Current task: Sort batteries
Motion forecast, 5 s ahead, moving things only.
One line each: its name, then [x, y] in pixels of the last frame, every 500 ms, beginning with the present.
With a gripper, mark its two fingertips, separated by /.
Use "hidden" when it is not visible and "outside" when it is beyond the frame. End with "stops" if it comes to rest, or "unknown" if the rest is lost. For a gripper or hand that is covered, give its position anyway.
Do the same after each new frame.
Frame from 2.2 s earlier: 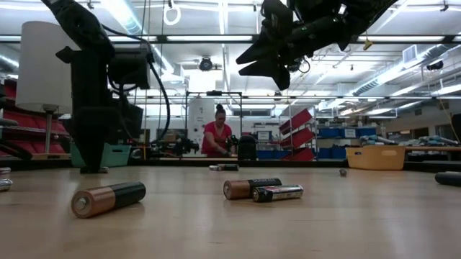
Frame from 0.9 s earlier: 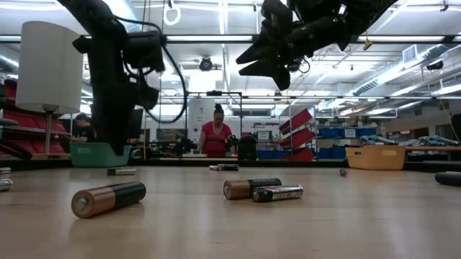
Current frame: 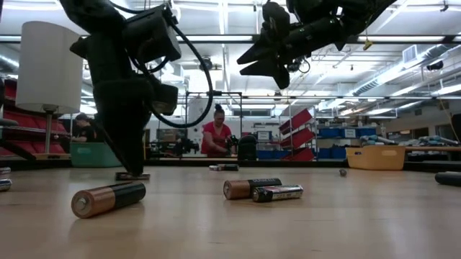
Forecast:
small silver and black battery: [133, 176] [128, 175] [128, 175] [128, 175] [128, 175] [128, 175] hidden hidden [139, 134] [163, 61] [187, 15]
robot's left gripper: [135, 184]/[136, 181] [131, 185]/[133, 184] [149, 154]/[155, 151] [157, 112]/[165, 104] [141, 131]/[149, 125] [140, 165]/[147, 164] [140, 182]/[147, 183] [142, 183]/[144, 183] [154, 143]/[156, 142] [174, 59]/[176, 56] outside
robot's right gripper: [238, 63]/[241, 72] [238, 61]/[240, 71] [238, 61]/[240, 72] [245, 46]/[246, 58] [246, 33]/[245, 46] [245, 28]/[245, 42] [247, 31]/[246, 45] [247, 31]/[246, 44] [247, 34]/[246, 47] [247, 20]/[246, 37] [242, 3]/[240, 21]

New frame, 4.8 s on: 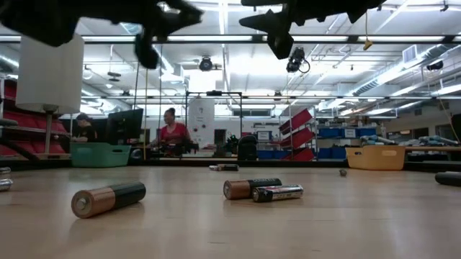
small silver and black battery: [187, 15] hidden hidden [218, 4] [218, 3] [223, 3] [227, 6] [228, 9] [227, 7] stops
robot's left gripper: [203, 16]/[204, 12] outside outside [225, 5]/[225, 1] [224, 9]/[224, 5] [231, 7]/[232, 3] [232, 16]/[233, 12] [232, 14]/[233, 11] [234, 12]/[235, 8] [234, 11]/[235, 7] [237, 9]/[238, 5]
robot's right gripper: [243, 4]/[241, 22] outside/[238, 9] outside/[235, 7] outside/[234, 6] outside outside/[239, 2] [231, 3]/[239, 10] [226, 5]/[233, 13] [227, 7]/[235, 14] [226, 5]/[234, 12] [225, 1]/[233, 11]

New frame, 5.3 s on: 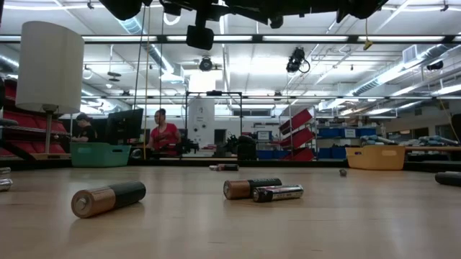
robot's left gripper: [237, 8]/[238, 4] [239, 8]/[240, 3] [239, 9]/[240, 3] [241, 12]/outside [236, 14]/outside [231, 18]/[236, 3] [230, 24]/[237, 8] [232, 34]/[238, 19] [235, 36]/[242, 20] [237, 35]/[243, 19] [238, 34]/[245, 18]
robot's right gripper: [225, 0]/[233, 9] [227, 4]/[233, 11] [227, 4]/[233, 10] [227, 5]/[232, 11] [229, 11]/[236, 17] [232, 18]/[240, 23] [262, 50]/[271, 48] [313, 98]/[320, 92] [354, 126]/[360, 119] [370, 143]/[377, 136] [373, 145]/[380, 136]

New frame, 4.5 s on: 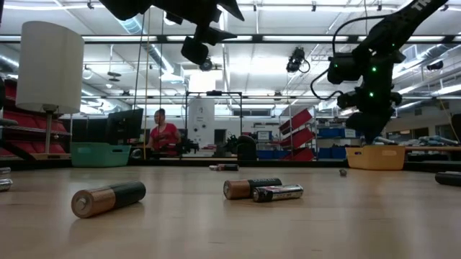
robot's left gripper: [237, 35]/[243, 19] [238, 34]/[245, 18] [244, 47]/[252, 31] [249, 57]/[258, 41] [250, 60]/[259, 44] [249, 61]/[259, 45] [249, 61]/[259, 46] stops
robot's right gripper: [370, 143]/[377, 136] [373, 145]/[380, 136] [361, 136]/[368, 128] [329, 96]/[332, 102] [351, 133]/[346, 139] [359, 165]/[349, 161] [360, 169]/[349, 165] [347, 164]/[347, 165] [337, 161]/[348, 165] [339, 177]/[349, 179] [342, 177]/[343, 177]

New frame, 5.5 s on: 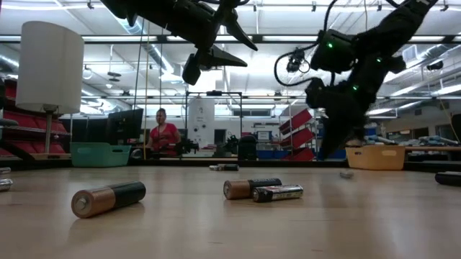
small silver and black battery: [346, 175] [346, 176] [344, 176] [341, 176] [341, 176] [341, 176] [341, 175] [339, 175] stops
robot's left gripper: [248, 64]/[257, 48] [232, 86]/[244, 68] [228, 85]/[241, 68] stops
robot's right gripper: [321, 159]/[321, 159] [331, 122]/[329, 126] [334, 129]/[324, 138] [324, 150]/[321, 154] [319, 164]/[317, 166] [323, 184]/[321, 185] [322, 182]/[321, 182] [311, 156]/[311, 156] [340, 159]/[335, 164] [343, 166]/[337, 169] [329, 181]/[327, 181]

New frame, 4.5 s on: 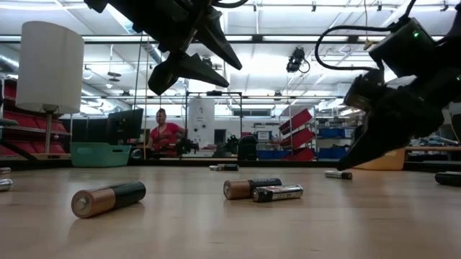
small silver and black battery: [339, 175] [335, 175] [328, 166] [316, 143] [308, 122] hidden hidden hidden hidden hidden hidden
robot's left gripper: [229, 84]/[242, 67] [229, 84]/[242, 68] [229, 84]/[242, 68] [232, 83]/[245, 67] [252, 48]/[261, 30] [253, 61]/[260, 45] [253, 63]/[260, 48] [258, 50]/[265, 38] [241, 48]/[250, 30] [209, 21]/outside [70, 41]/[83, 18]
robot's right gripper: [343, 166]/[337, 169] [329, 181]/[327, 181] [323, 172]/[323, 172] [296, 140]/[296, 141] [321, 118]/[322, 118] [364, 124]/[366, 123] [361, 125]/[367, 122] [309, 75]/[310, 82] [312, 82]/[312, 93] [313, 76]/[312, 87] [311, 78]/[310, 89]

